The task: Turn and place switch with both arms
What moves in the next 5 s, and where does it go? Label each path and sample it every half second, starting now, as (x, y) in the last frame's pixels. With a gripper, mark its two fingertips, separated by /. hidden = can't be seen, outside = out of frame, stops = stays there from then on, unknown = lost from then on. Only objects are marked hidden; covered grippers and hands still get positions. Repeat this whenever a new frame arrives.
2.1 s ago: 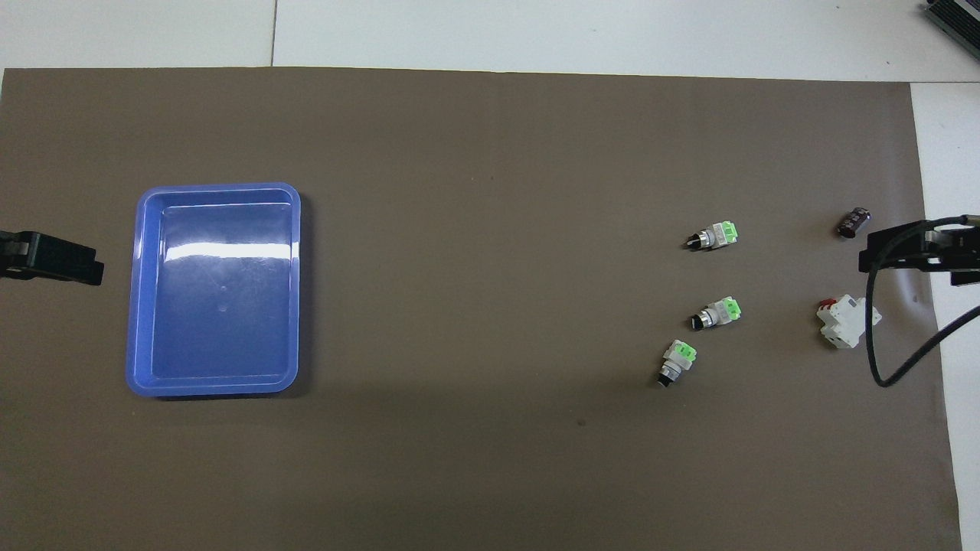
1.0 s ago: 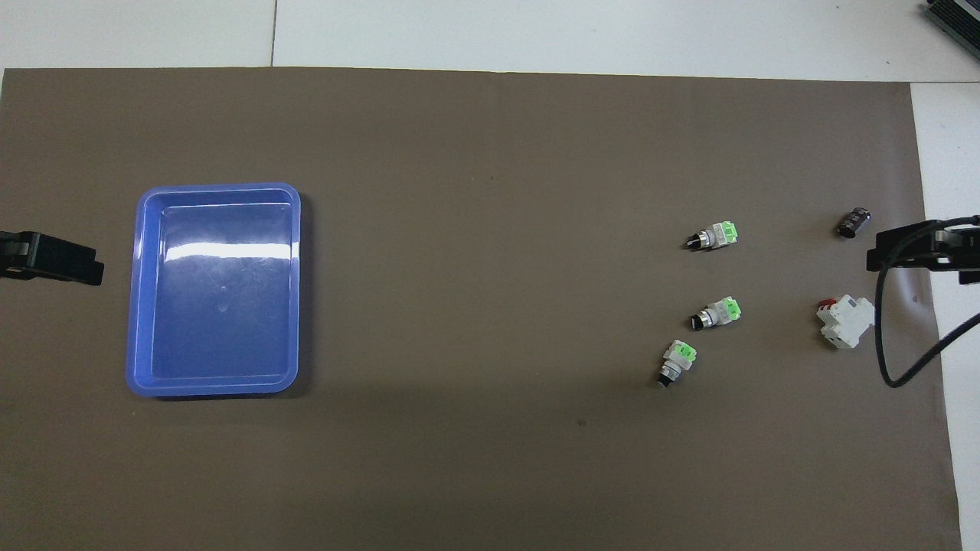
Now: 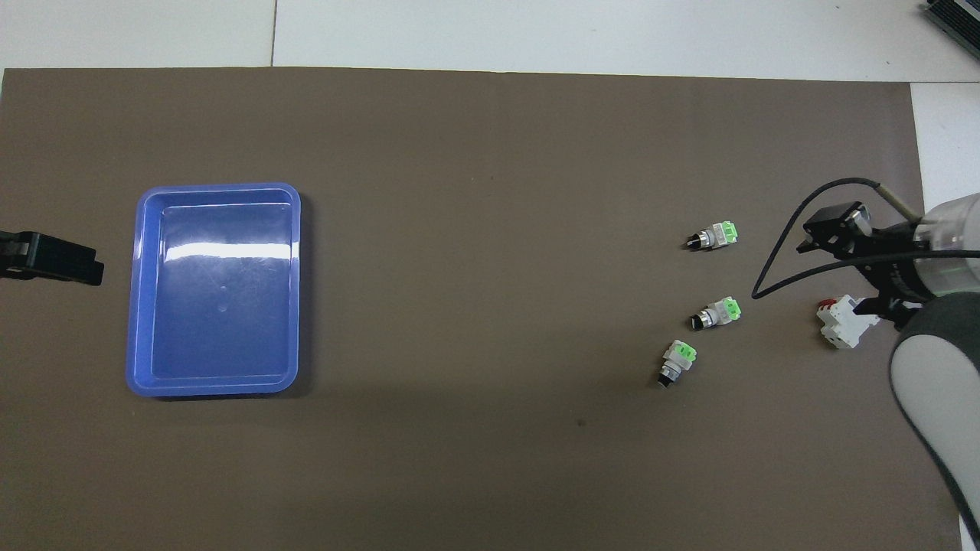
green and white rotary switch: (677, 363) (677, 363) (677, 363) (676, 363) (674, 366) (667, 368) (607, 350) (499, 308) (413, 278) (378, 268) (364, 271)
robot's right gripper: (861, 307)/(808, 251) (753, 357)/(720, 300) (703, 381)/(674, 330) (703, 392)/(671, 347) (702, 386)/(677, 348) (687, 377)/(675, 356) (619, 363)/(610, 339) (514, 326)/(508, 295) (419, 285)/(418, 249) (400, 283)/(399, 247) (385, 290)/(385, 254)

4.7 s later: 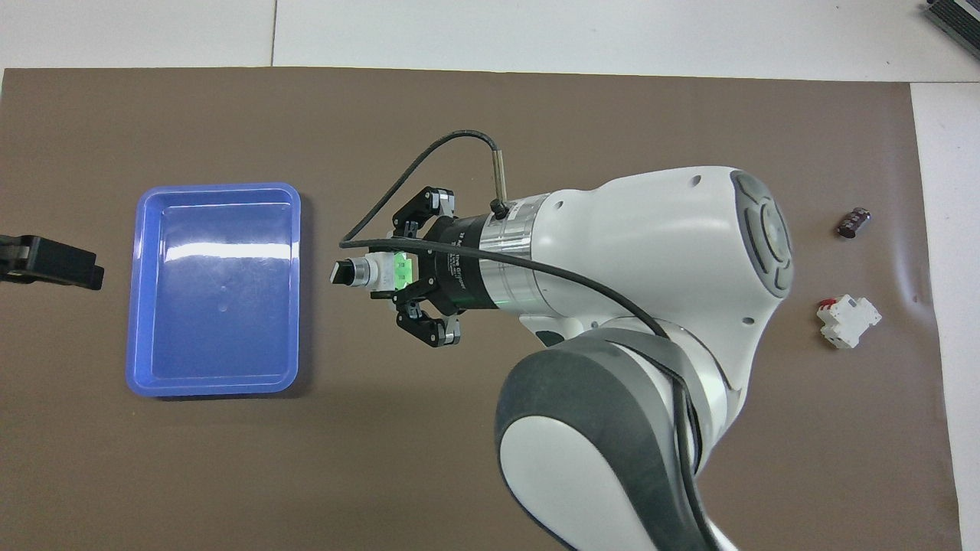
green and white rotary switch: (374, 271) (358, 271) stops
robot's left gripper: (92, 277)/outside (114, 272)/(31, 264) (165, 242)/(99, 233) (229, 267)/(161, 244) (233, 271)/(181, 250) (276, 252)/(243, 235) (305, 264)/(285, 244) (317, 272)/(307, 257) (317, 275)/(308, 259) (323, 276)/(314, 261) (323, 272)/(318, 263)

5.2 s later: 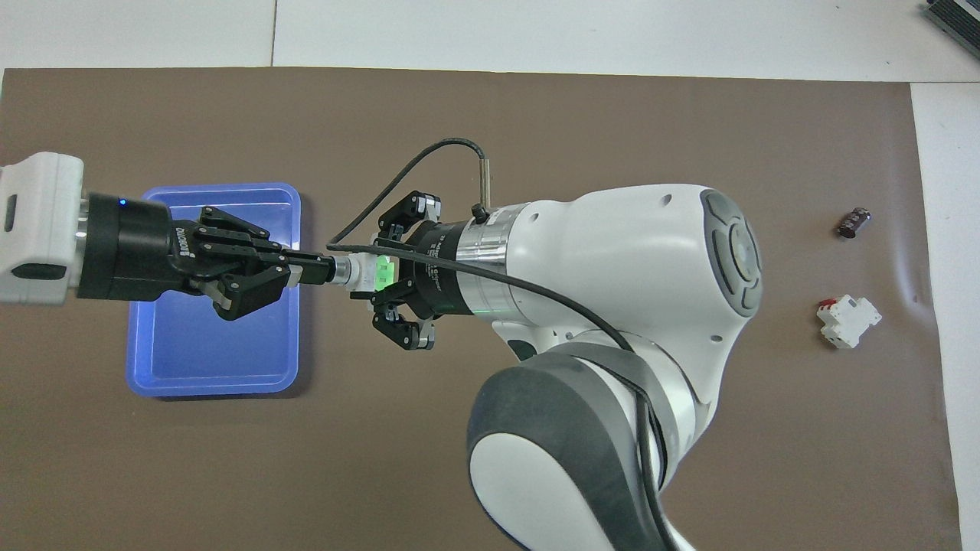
green and white rotary switch: (354, 271) (354, 276) (354, 280) (354, 280) (354, 280) (354, 281) (354, 282) (354, 286) (317, 286) (282, 292) (255, 306)
robot's left gripper: (321, 270)/(318, 265) (322, 275)/(318, 272) (321, 276)/(317, 278) (321, 276)/(317, 280) (321, 274)/(317, 280) (320, 273)/(317, 281) (320, 273)/(317, 282) (323, 277)/(319, 286) (288, 279)/(284, 287) (255, 280)/(251, 286) (233, 300)/(228, 305)
robot's right gripper: (373, 291)/(375, 255) (373, 296)/(375, 260) (372, 299)/(374, 263) (372, 300)/(374, 264) (372, 300)/(374, 263) (372, 300)/(374, 263) (373, 300)/(374, 263) (376, 311)/(378, 252) (455, 317)/(448, 230) (553, 284)/(537, 195) (705, 260)/(657, 193)

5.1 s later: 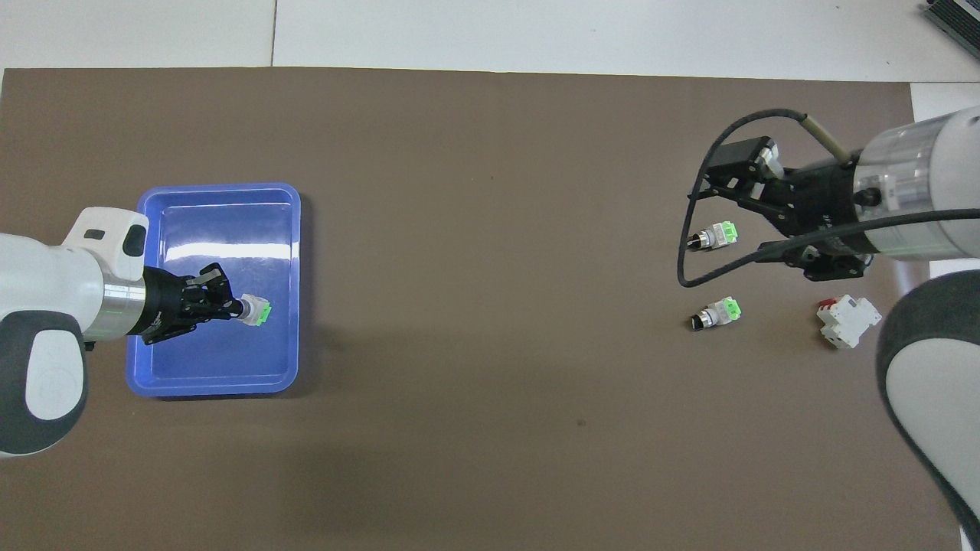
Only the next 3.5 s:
robot's left gripper: (232, 304)/(227, 308) (234, 314)/(229, 317) (246, 292)/(204, 308) (213, 247)/(148, 247) (141, 229)/(58, 220) (105, 222)/(13, 212) (103, 235)/(9, 223) (105, 257)/(12, 245)
robot's right gripper: (748, 253)/(691, 196) (886, 242)/(807, 220) (910, 249)/(824, 234) (938, 264)/(853, 248) (939, 268)/(852, 252) (947, 271)/(858, 255) stops

